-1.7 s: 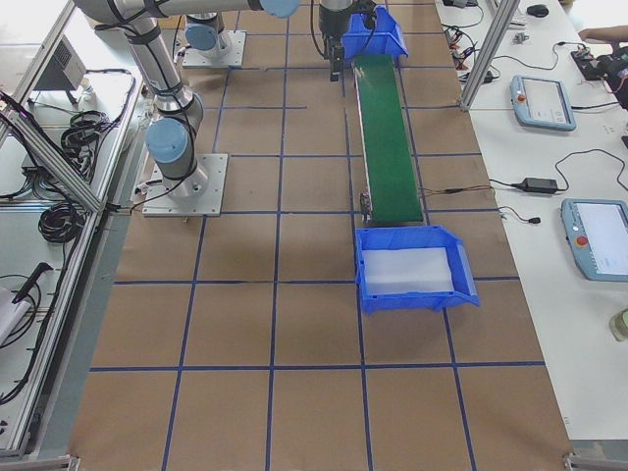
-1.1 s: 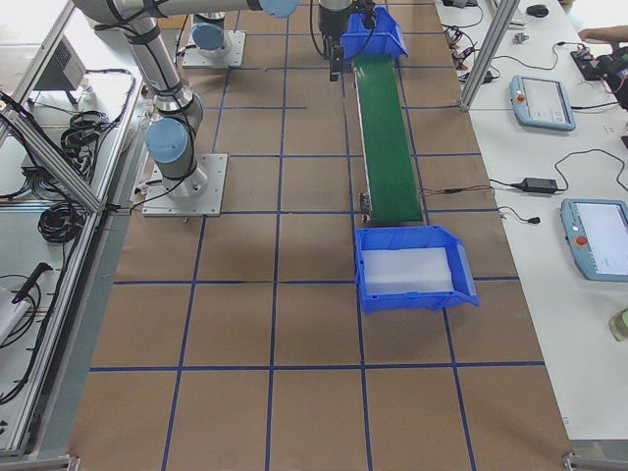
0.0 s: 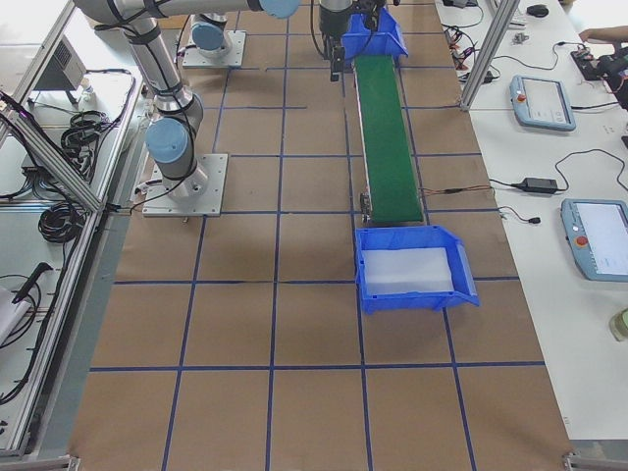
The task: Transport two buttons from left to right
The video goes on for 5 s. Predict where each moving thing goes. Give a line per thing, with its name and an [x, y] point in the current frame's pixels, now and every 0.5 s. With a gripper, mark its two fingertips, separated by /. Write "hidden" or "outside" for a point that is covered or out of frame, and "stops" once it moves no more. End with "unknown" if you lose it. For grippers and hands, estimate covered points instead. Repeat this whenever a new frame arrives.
robot's left gripper: [373, 28]/[373, 39] [373, 33]/[373, 44] [373, 34]/[373, 45] [373, 37]/[373, 45] [378, 35]/[378, 39] [380, 20]/[379, 24] [378, 12]/[378, 16] [383, 37]/[384, 41] [384, 62]/[385, 67] [385, 47]/[386, 59] [390, 14]/[392, 26]

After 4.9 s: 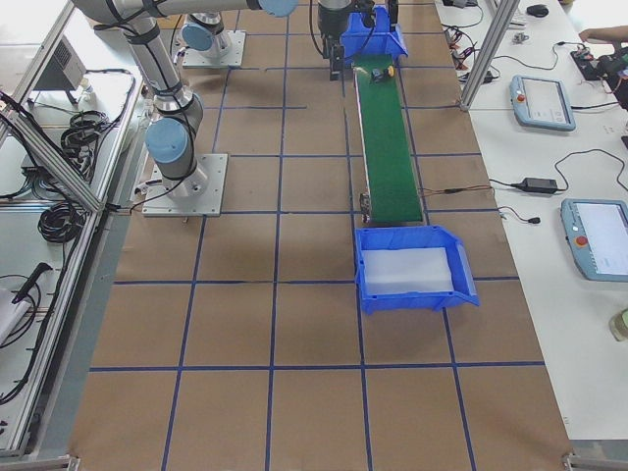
yellow-capped push button: [383, 74] [383, 76] [383, 78] [384, 81] [384, 83] [385, 85] [385, 88] [386, 90] [386, 93] [386, 95] [387, 98]
robot's left gripper: [389, 21]/[392, 34] [389, 10]/[390, 22] [384, 18]/[382, 29] [378, 23]/[376, 32] [374, 31]/[372, 39] [372, 36]/[370, 42] [371, 38]/[368, 45] stops

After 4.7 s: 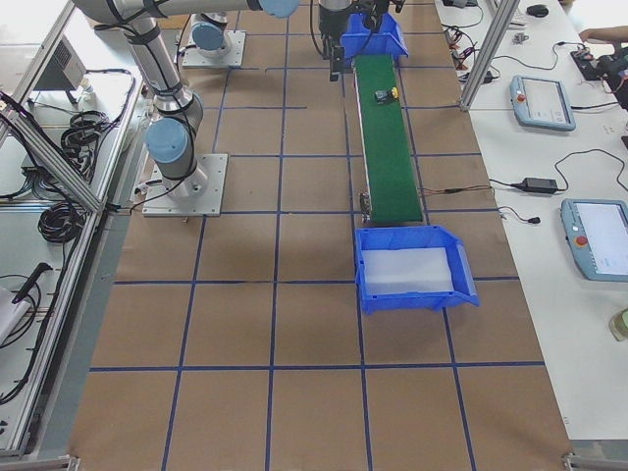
yellow-capped push button: [387, 96] [387, 99] [387, 101] [387, 103] [388, 106] [388, 109] [389, 112] [389, 114] [390, 117] [390, 120] [391, 122]
robot's right gripper: [327, 61]/[333, 81] [327, 61]/[333, 81] [327, 61]/[333, 81] [327, 61]/[334, 81] [328, 61]/[334, 81] [327, 61]/[334, 81] [329, 63]/[336, 82] [352, 81]/[359, 101] [372, 95]/[381, 112] [384, 107]/[394, 123] [390, 113]/[399, 129]

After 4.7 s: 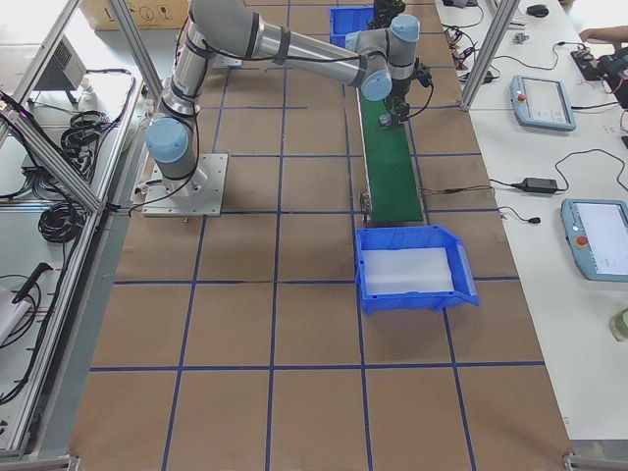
yellow-capped push button: [391, 121] [391, 123] [391, 126] [394, 132] [400, 143] [404, 157] [395, 188] [387, 218] [383, 244] [390, 260] [390, 265]
red-capped push button: [372, 31] [372, 31] [372, 30] [372, 29] [372, 29] [372, 29] [374, 25] [376, 21] [380, 20] [385, 30] [385, 51]
robot's left gripper: [383, 43]/[375, 46] [384, 44]/[375, 47] [381, 45]/[373, 48] [379, 47]/[371, 50] [377, 48]/[373, 49] [377, 46]/[376, 46] [380, 40]/[378, 41] [384, 26]/[382, 27] [387, 18]/[386, 19] [391, 28]/[391, 29] [391, 51]/[390, 52]
robot's right gripper: [388, 110]/[398, 126] [389, 114]/[398, 130] [387, 118]/[395, 134] [387, 125]/[392, 134] [393, 130]/[397, 137] [402, 154]/[406, 162] [399, 188]/[401, 198] [384, 222]/[386, 234] [379, 239]/[380, 252] [390, 254]/[392, 267] [389, 259]/[391, 272]

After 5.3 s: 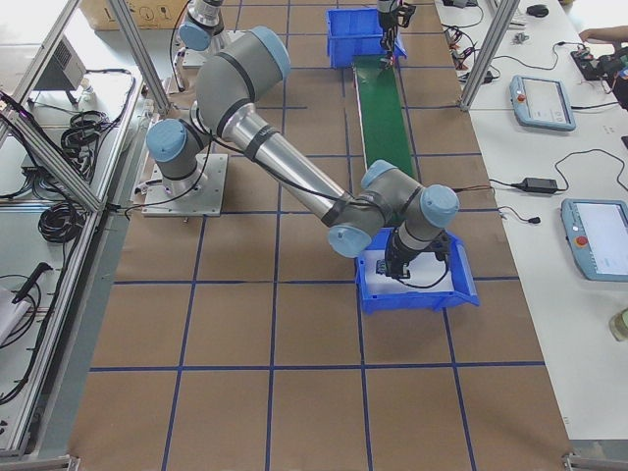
red-capped push button: [386, 64] [386, 67] [386, 70] [387, 72] [388, 74] [388, 76] [389, 79] [389, 82] [389, 85] stops
robot's left gripper: [391, 54]/[390, 56] [392, 41]/[385, 54] [391, 26]/[385, 40] [387, 22]/[383, 36] [383, 21]/[380, 34] [378, 20]/[377, 32] [370, 21]/[372, 34] [367, 21]/[369, 34] stops
robot's right gripper: [388, 263]/[390, 275] [388, 268]/[390, 281] [387, 268]/[389, 281] [387, 269]/[389, 281] [387, 269]/[389, 281] [387, 268]/[389, 282] [393, 265]/[395, 281] [410, 240]/[415, 255] [423, 186]/[430, 199] [419, 149]/[429, 162] [403, 122]/[413, 134]

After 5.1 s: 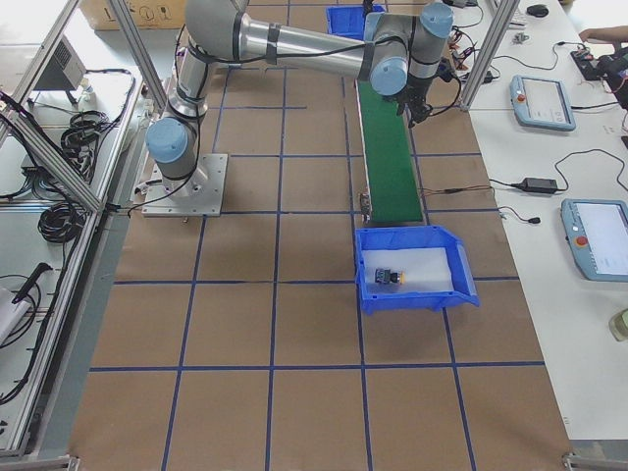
red-capped push button: [390, 90] [390, 93] [390, 96] [390, 99] [390, 102] [390, 104] [391, 104] [391, 105] [391, 108] stops
robot's left gripper: [364, 21]/[365, 33] [365, 21]/[365, 33] [368, 21]/[367, 32] [369, 21]/[368, 33] [368, 21]/[368, 32] [362, 21]/[365, 32] [356, 22]/[360, 33] [351, 22]/[354, 33] [348, 20]/[353, 31] [350, 18]/[355, 29] [362, 11]/[366, 22]
robot's right gripper: [400, 115]/[411, 127] [393, 102]/[405, 112] [384, 96]/[396, 105] [378, 92]/[390, 100] [377, 96]/[389, 105] [379, 99]/[390, 107] [383, 101]/[395, 109] [385, 101]/[397, 109] [385, 106]/[398, 114] [384, 109]/[397, 117] [386, 113]/[396, 120]

